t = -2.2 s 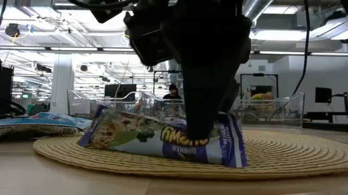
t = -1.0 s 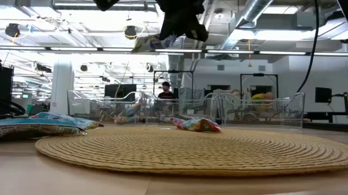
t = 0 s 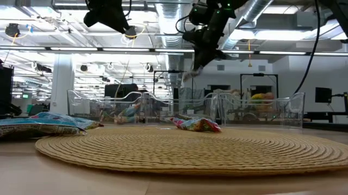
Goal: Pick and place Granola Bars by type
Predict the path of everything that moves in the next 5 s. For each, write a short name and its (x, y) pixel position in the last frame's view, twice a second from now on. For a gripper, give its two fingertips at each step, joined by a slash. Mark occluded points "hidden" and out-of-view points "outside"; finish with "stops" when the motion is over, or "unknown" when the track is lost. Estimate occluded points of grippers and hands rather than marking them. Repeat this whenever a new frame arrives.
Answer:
purple Chewy granola bar: (192, 74) (193, 93) (194, 112) (195, 119) stops
blue and red snack bar: (65, 121) (65, 121) (65, 121) (66, 121) (67, 121) (68, 121) (103, 95) (146, 62) (189, 29) (199, 21) (202, 16)
robot's left gripper: (125, 33)/(128, 30) (124, 33)/(127, 29) (94, 66)/(100, 62) (91, 92)/(100, 90) (63, 113)/(75, 112) (58, 131)/(69, 132) (97, 113)/(101, 113) (189, 47)/(192, 43) (203, 26)/(205, 21) (205, 23)/(207, 18) (209, 13)/(211, 8)
robot's right gripper: (195, 69)/(197, 70) (188, 62)/(193, 67) (187, 18)/(188, 26) outside/(221, 10) (246, 4)/(243, 16) (251, 10)/(249, 20) (251, 11)/(249, 20) (252, 27)/(255, 32) (225, 9)/(227, 16) (208, 2)/(210, 13) (201, 5)/(204, 17)

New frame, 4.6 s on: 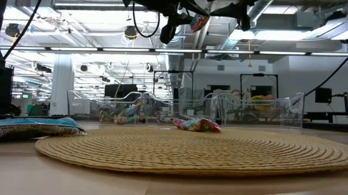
blue and red snack bar: (200, 20) (202, 15) (202, 26) (215, 56) (228, 86) (238, 111) (237, 120) stops
blue and red snack bar: (38, 128) (38, 128) (38, 128) (38, 128) (38, 128) (38, 128) (38, 128) (38, 128) (38, 128) (42, 116) (90, 75)
robot's left gripper: (206, 21)/(208, 16) (209, 14)/(211, 8) (199, 34)/(205, 23) (200, 30)/(206, 13) (203, 23)/(208, 3) (185, 42)/(192, 25) (112, 72)/(118, 62) (42, 80)/(52, 71) (3, 128)/(5, 131) (10, 137)/(10, 140) (101, 75)/(103, 74)
robot's right gripper: (207, 2)/(209, 14) (202, 6)/(204, 15) (208, 21)/(208, 22) (238, 64)/(239, 64) (244, 68)/(247, 69) (232, 52)/(239, 57) (241, 31)/(244, 41) (243, 26)/(246, 36) (240, 24)/(243, 33) (240, 24)/(243, 33) (236, 14)/(237, 24)

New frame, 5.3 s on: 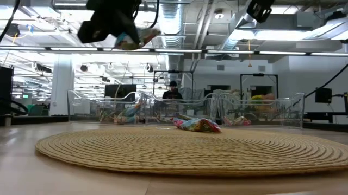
blue and red snack bar: (136, 40) (166, 29) (182, 19) (186, 3) hidden hidden (225, 48) (252, 74) (245, 98) (241, 118) (241, 118)
robot's left gripper: (135, 47)/(137, 45) (176, 30)/(178, 27) (187, 17)/(188, 15) (191, 0)/outside outside (191, 2)/outside (179, 29)/(185, 12) (139, 50)/(143, 36) (122, 50)/(124, 36) (84, 53)/(81, 39) (7, 47)/outside
robot's right gripper: outside (230, 18)/(231, 27) (225, 17)/(227, 26) outside/(201, 7) outside outside (218, 53)/(219, 54) (247, 69)/(248, 69) (243, 72)/(250, 71) (230, 42)/(231, 52) (260, 2)/(253, 22)

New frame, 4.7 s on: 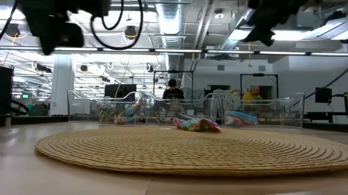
blue and red snack bar: hidden hidden hidden hidden hidden (190, 2) (201, 1) (208, 3) (226, 33) (248, 66) (257, 76)
robot's left gripper: (47, 54)/(36, 36) outside outside outside (115, 43)/(115, 41) outside outside outside (205, 7)/outside stops
robot's right gripper: (247, 27)/(244, 41) outside/(256, 12) outside outside outside outside outside outside (211, 19)/(211, 21) (233, 63)/(233, 63) (244, 72)/(246, 72)

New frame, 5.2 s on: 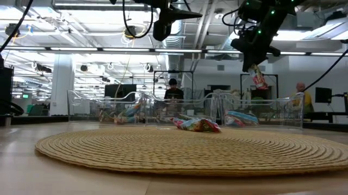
blue and red snack bar: (258, 76) (248, 111) (249, 118) (252, 119) stops
red multicoloured snack bar: (197, 125) (197, 125) (197, 125) (197, 125) (197, 125) (198, 124) (200, 123) (207, 69) (200, 13) (203, 6) (206, 2)
robot's left gripper: (202, 14)/outside (202, 15)/outside (182, 45)/(186, 31) (175, 71)/(174, 65) (188, 96)/(183, 96) (188, 122)/(183, 125) (194, 124)/(193, 125) (203, 73)/(203, 73) (204, 9)/(204, 9) outside outside
robot's right gripper: (244, 72)/(246, 72) (242, 72)/(249, 73) (233, 53)/(239, 58) (248, 6)/(248, 22) outside/(254, 8) outside/(255, 4) outside/(255, 4) outside/(255, 13) outside/(230, 12) outside/(217, 6) outside

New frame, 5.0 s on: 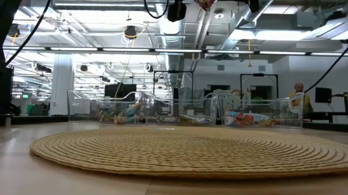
red multicoloured snack bar: (206, 2) (216, 7) (243, 48) (255, 74) (245, 116) stops
orange and light blue snack bar: hidden hidden hidden hidden hidden hidden hidden hidden hidden (330, 84) (231, 26)
robot's left gripper: outside outside (198, 17)/(204, 3) (195, 20)/(202, 6) (197, 16)/(203, 1) outside outside outside outside outside (158, 3)/outside
robot's right gripper: outside outside/(215, 0) (238, 44)/(238, 45) (250, 60)/(253, 60) (244, 60)/(254, 64) (283, 20)/(293, 37) (342, 30)/outside outside outside outside (212, 15)/(212, 15)

